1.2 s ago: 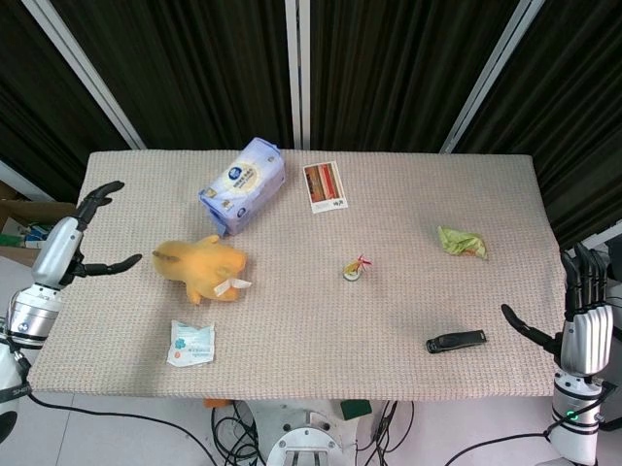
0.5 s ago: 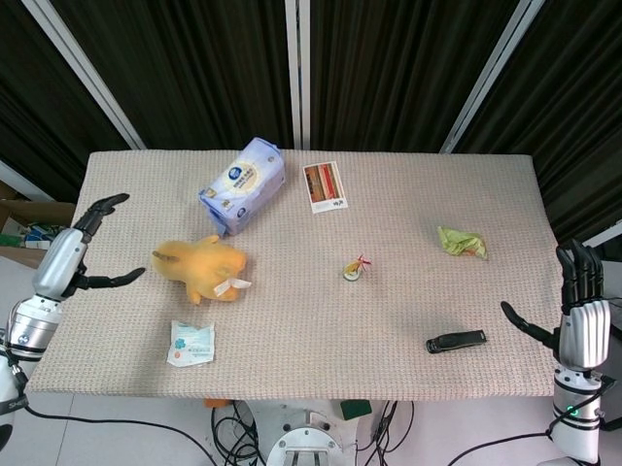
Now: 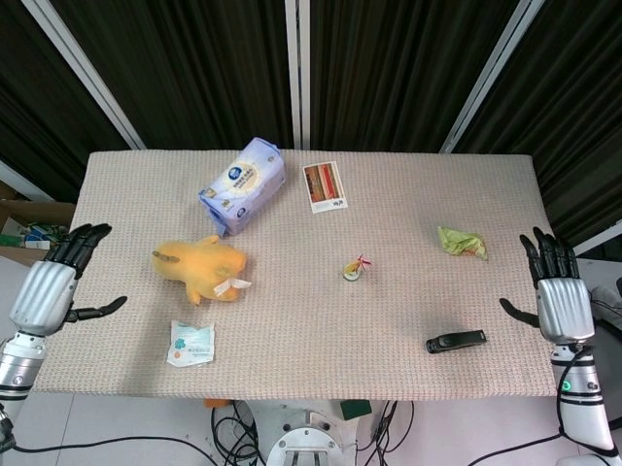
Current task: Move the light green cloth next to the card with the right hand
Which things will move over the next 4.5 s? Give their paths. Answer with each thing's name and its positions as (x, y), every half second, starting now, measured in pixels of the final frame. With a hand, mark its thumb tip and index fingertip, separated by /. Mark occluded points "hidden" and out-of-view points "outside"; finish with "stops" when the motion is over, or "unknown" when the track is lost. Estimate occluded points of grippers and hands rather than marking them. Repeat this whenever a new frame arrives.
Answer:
light green crumpled cloth: (463, 243) (463, 243) (463, 243) (463, 240) (466, 233) (410, 192) (350, 207) (339, 225) stops
left robot hand: (126, 298)/(111, 227) (94, 349)/(76, 283) (93, 346)/(73, 280) (89, 341)/(71, 275) (89, 337)/(75, 271) (89, 336)/(76, 270) (88, 336)/(78, 270) (86, 337)/(74, 270) (86, 336)/(72, 269) (84, 337)/(67, 271)
right robot hand: (501, 300)/(521, 236) (498, 282)/(497, 218) (477, 270)/(476, 214) (468, 258)/(468, 216) (464, 248)/(466, 218) (411, 206)/(412, 175) (357, 217)/(348, 188) (349, 229)/(334, 194) (374, 227)/(357, 177) (502, 314)/(517, 253)

